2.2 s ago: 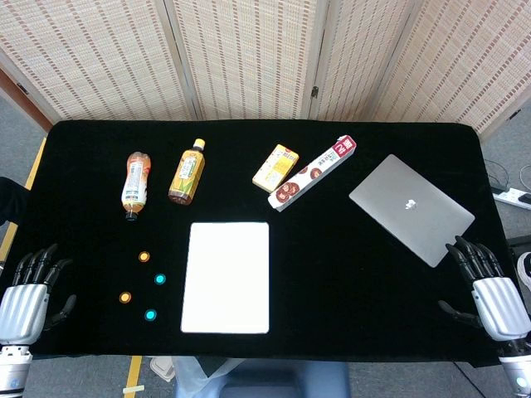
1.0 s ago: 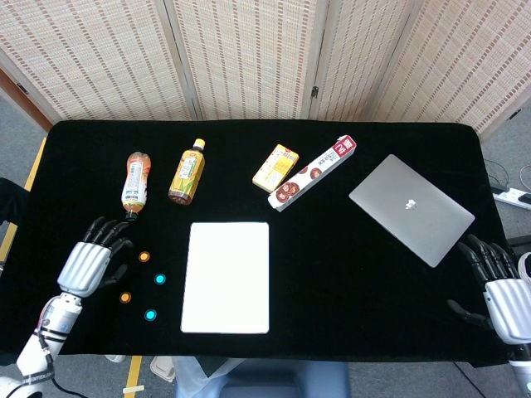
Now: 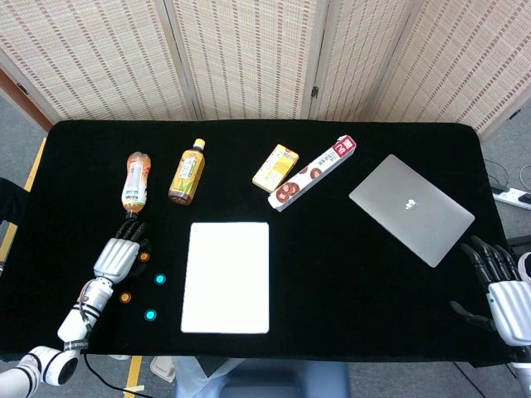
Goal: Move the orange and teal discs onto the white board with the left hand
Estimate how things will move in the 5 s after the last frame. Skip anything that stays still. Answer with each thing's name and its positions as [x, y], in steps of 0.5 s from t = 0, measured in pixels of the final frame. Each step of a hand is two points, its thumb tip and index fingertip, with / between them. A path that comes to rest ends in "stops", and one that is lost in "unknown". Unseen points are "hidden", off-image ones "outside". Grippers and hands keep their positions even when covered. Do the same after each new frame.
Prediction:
orange disc: [144, 257] [144, 257] [144, 257] [142, 257] [153, 256] [184, 254] [204, 254] stops
left robot hand: [145, 265]/[149, 250] [145, 264]/[149, 251] [145, 263]/[148, 251] [143, 263]/[146, 251] [153, 262]/[157, 251] [183, 260]/[189, 249] [201, 261]/[209, 247] [178, 265]/[186, 251] [148, 281]/[154, 266] [131, 299]/[136, 282] [126, 307]/[131, 290]
right robot hand: [451, 303]/[462, 245] [452, 303]/[463, 245] [453, 303]/[464, 245] [453, 303]/[465, 246] [455, 304]/[467, 247] [459, 304]/[473, 246] [462, 305]/[476, 247] [458, 304]/[471, 247] [452, 303]/[464, 246] [449, 303]/[460, 245] [449, 303]/[460, 246]

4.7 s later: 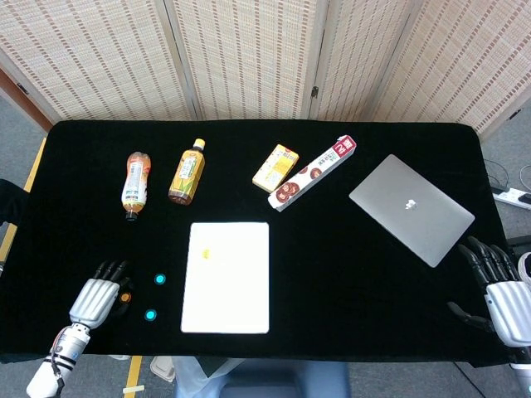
orange disc: [125, 298] [125, 298] [126, 297] [129, 295] [163, 273] [202, 260] [216, 257] [224, 255] stops
left robot hand: [128, 305]/[132, 288] [126, 306]/[131, 290] [126, 304]/[130, 291] [127, 303]/[131, 289] [163, 280]/[167, 266] [199, 267]/[206, 254] [214, 264]/[220, 251] [222, 262]/[230, 248] [213, 261]/[222, 245] [183, 268]/[190, 251] [158, 284]/[165, 269]
right robot hand: [448, 303]/[459, 245] [449, 304]/[460, 246] [450, 304]/[460, 246] [450, 304]/[460, 246] [453, 304]/[465, 246] [455, 304]/[467, 246] [457, 303]/[469, 246] [458, 303]/[470, 245] [457, 303]/[469, 245] [453, 303]/[465, 245] [449, 302]/[459, 244]

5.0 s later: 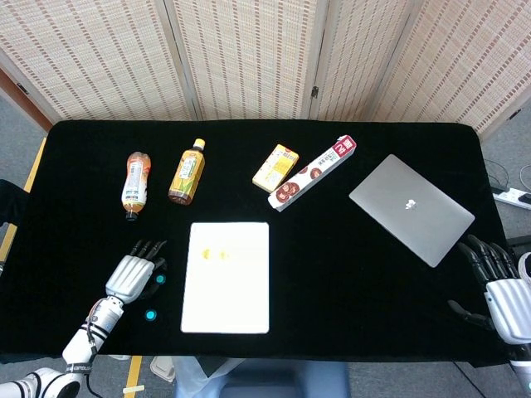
teal disc: [160, 279] [160, 279] [161, 279] [164, 278] [174, 277] [195, 280] [206, 282] stops
left robot hand: [158, 284]/[165, 269] [155, 287]/[161, 270] [158, 285]/[163, 272] [161, 284]/[166, 271] [171, 283]/[177, 270] [192, 286]/[198, 274] [202, 289]/[211, 273] [190, 285]/[199, 269] [160, 293]/[168, 277] [145, 313]/[153, 298] [147, 321]/[155, 306]

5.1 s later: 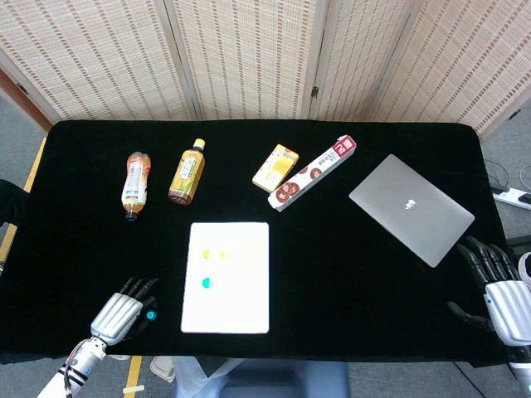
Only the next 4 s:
teal disc: [150, 315] [150, 315] [151, 314] [152, 310] [169, 295] [205, 284] [224, 283] stops
left robot hand: [148, 322]/[155, 307] [149, 323]/[156, 308] [149, 322]/[155, 307] [150, 318]/[155, 304] [166, 303]/[173, 290] [203, 292]/[211, 279] [221, 289]/[229, 277] [224, 290]/[234, 275] [224, 289]/[237, 269]

